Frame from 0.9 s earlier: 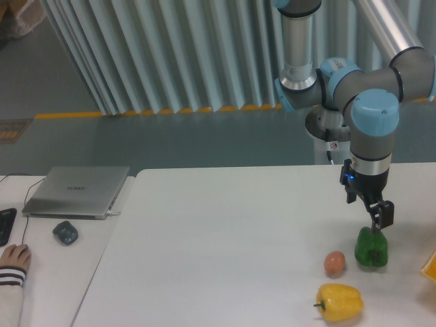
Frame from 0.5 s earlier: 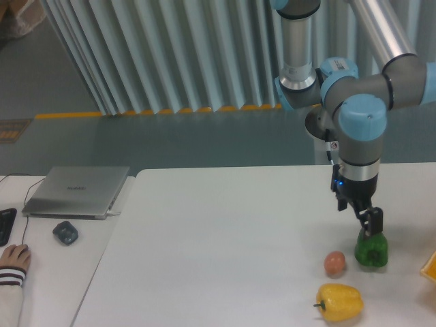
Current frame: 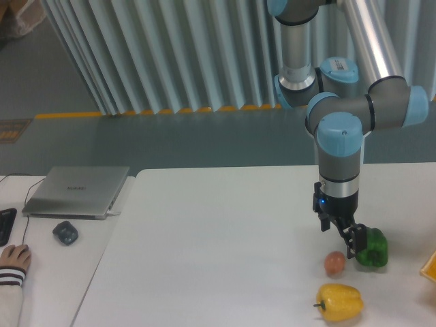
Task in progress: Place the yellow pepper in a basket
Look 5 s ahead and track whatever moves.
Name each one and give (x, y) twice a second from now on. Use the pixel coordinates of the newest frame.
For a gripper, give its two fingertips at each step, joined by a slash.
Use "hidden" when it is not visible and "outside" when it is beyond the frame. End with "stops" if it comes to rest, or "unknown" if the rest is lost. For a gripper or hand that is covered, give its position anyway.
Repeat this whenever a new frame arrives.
yellow bell pepper: (340, 302) (340, 302) (340, 302) (340, 302) (340, 302) (340, 302) (340, 302) (340, 302) (340, 302) (339, 300) (345, 281)
gripper: (350, 256)/(326, 231) (350, 267)/(326, 243) (351, 286)/(325, 263) (348, 295)/(323, 271) (344, 299)/(320, 274) (347, 303)/(322, 278) (348, 306)/(323, 281) (355, 310)/(329, 285) (356, 311)/(330, 286) (351, 308)/(332, 291) (349, 291)/(334, 278)

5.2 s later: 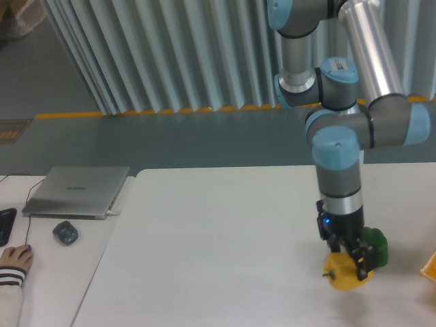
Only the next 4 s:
yellow bell pepper: (348, 272) (373, 234) (396, 208) (428, 211) hidden hidden hidden hidden hidden
gripper: (357, 275)/(341, 263) (384, 236)/(369, 223) (405, 216)/(393, 201) outside/(431, 204) outside outside outside outside (410, 216)/(385, 189)

